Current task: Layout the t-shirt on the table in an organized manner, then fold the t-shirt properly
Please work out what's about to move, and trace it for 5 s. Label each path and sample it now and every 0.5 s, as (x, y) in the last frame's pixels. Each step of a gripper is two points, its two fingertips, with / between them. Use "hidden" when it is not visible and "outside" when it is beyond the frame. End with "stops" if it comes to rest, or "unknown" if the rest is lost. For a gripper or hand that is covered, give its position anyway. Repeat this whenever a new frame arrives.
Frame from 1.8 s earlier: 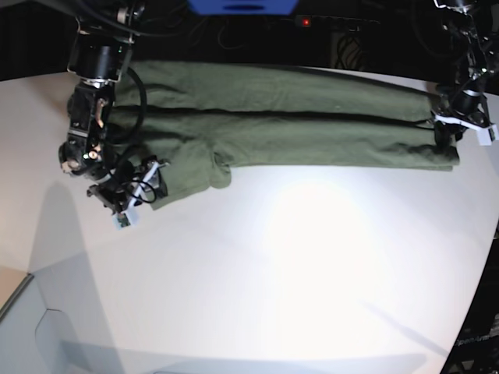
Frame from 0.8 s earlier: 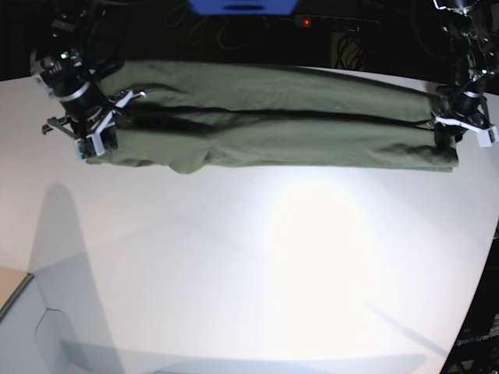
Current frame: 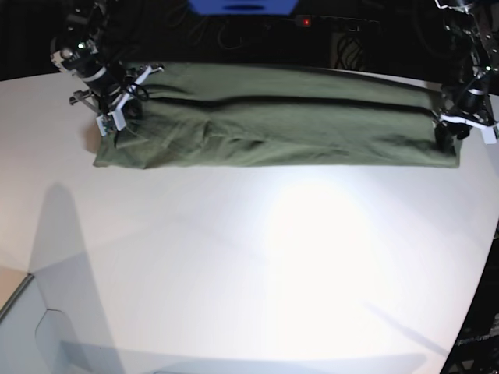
green t-shirt: (274, 118) (276, 119) (277, 120) (277, 120) (277, 120) (266, 127) (243, 127) (235, 126) (232, 127) stops
robot's left gripper: (456, 137)/(441, 146) (464, 147)/(437, 157) (475, 128)/(449, 140) (463, 140)/(436, 150) (446, 144)/(443, 145) (427, 183)/(424, 184) (311, 169)/(307, 169) (264, 166)/(261, 165) (248, 165)/(244, 163) (235, 157)/(231, 156) (247, 182)/(220, 170)

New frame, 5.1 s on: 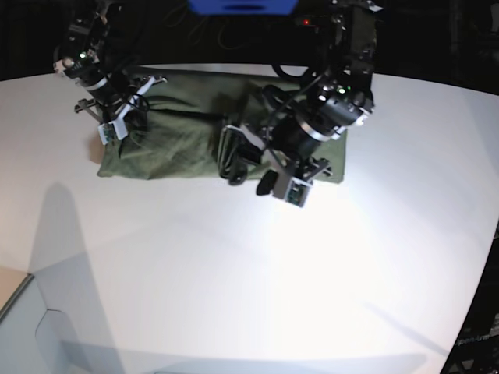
green t-shirt: (228, 127) (222, 128) (216, 128) (212, 130) (207, 131) (209, 131) (212, 132) (219, 135) (239, 136) (265, 142) (271, 139)
robot's left gripper: (254, 190)/(230, 179) (256, 136)/(256, 136) (277, 164)/(277, 164) (323, 155)/(323, 155) (322, 158)/(322, 158) (322, 158)/(322, 158) (323, 158)/(323, 158) (327, 156)/(327, 156) stops
robot's right gripper: (143, 121)/(142, 121) (141, 121)/(140, 122) (148, 122)/(133, 127) (139, 133)/(107, 141) (113, 135)/(83, 137) (119, 136)/(90, 136) (123, 138)/(119, 138) (121, 159)/(117, 161) (202, 145)/(198, 148) (288, 151)/(285, 155) (312, 142)/(309, 145)

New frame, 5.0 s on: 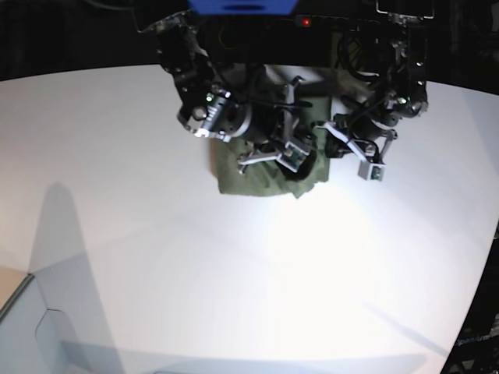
robot's left gripper: (328, 156)/(328, 156) (350, 158)/(350, 158) (401, 141)/(400, 142) (414, 143)/(414, 143) (414, 147)/(414, 147) (414, 145)/(414, 145) (423, 139)/(423, 139) (427, 125)/(427, 125) (421, 128)/(420, 128) (420, 149)/(420, 149) (422, 149)/(422, 149)
robot's right gripper: (312, 142)/(309, 145) (312, 141)/(310, 145) (325, 138)/(308, 164) (284, 155)/(263, 177) (250, 149)/(249, 149) (313, 74)/(312, 75) (289, 159)/(288, 160) (300, 183)/(299, 184) (344, 151)/(344, 152) (303, 152)/(303, 153) (366, 90)/(366, 91)

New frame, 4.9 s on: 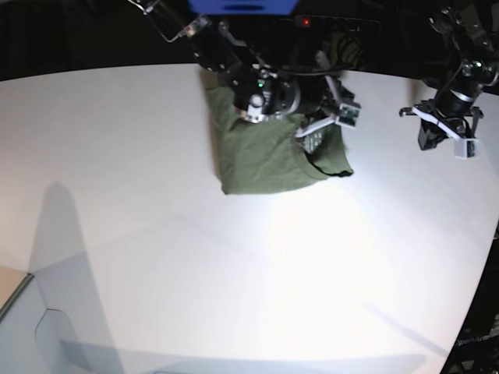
green t-shirt: (274, 132) (274, 132) (275, 132) (275, 132) (266, 135) (257, 144) (253, 156) (250, 168) (227, 167) (191, 156) (185, 158)
robot's left gripper: (421, 149)/(421, 149) (418, 155)/(403, 155) (366, 130)/(350, 133) (328, 130)/(309, 130) (318, 143)/(302, 147) (283, 143)/(278, 142) (294, 159)/(290, 158) (288, 197)/(284, 193) (247, 206)/(245, 200) (196, 195)/(197, 189) (180, 189)/(182, 181)
robot's right gripper: (352, 100)/(352, 101) (324, 133)/(324, 134) (241, 147)/(230, 159) (226, 140)/(213, 153) (227, 140)/(215, 153) (226, 136)/(213, 149) (200, 146)/(187, 158) (174, 150)/(160, 160) (128, 152)/(113, 159) (94, 137)/(79, 142) (94, 134)/(79, 139)

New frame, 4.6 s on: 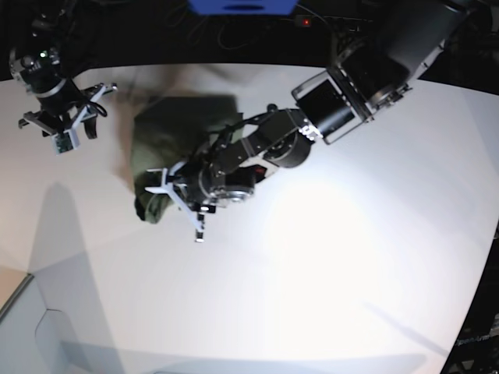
green t-shirt: (184, 154) (185, 158) (186, 163) (187, 167) (191, 169) (191, 170) (192, 169) (196, 167) stops
robot's left gripper: (188, 194)/(188, 189) (184, 198)/(186, 187) (194, 206)/(195, 194) (190, 225)/(194, 206) (216, 282)/(213, 262) (330, 256)/(317, 241) (417, 176)/(417, 176) (441, 125)/(441, 125) (441, 120)/(441, 120) (420, 100)/(420, 99) (388, 59)/(388, 59)
robot's right gripper: (94, 137)/(79, 142) (95, 135)/(79, 140) (98, 135)/(83, 140) (98, 134)/(83, 139) (99, 135)/(84, 140) (97, 148)/(82, 152) (136, 164)/(135, 165) (163, 134)/(162, 134) (160, 137)/(159, 137) (110, 114)/(109, 114) (76, 72)/(75, 72)

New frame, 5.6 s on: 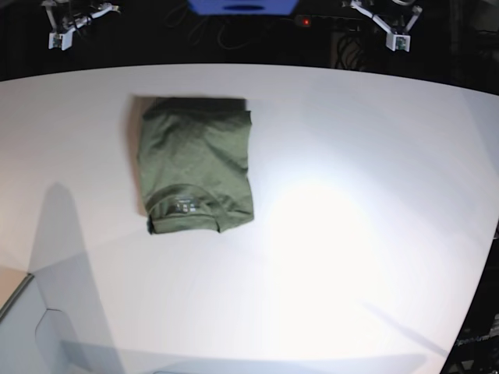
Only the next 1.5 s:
robot's left gripper: (367, 31)/(367, 31) (342, 19)/(342, 19) (330, 29)/(330, 29) (339, 26)/(339, 26)
robot's right gripper: (92, 32)/(91, 32) (141, 8)/(141, 8) outside outside

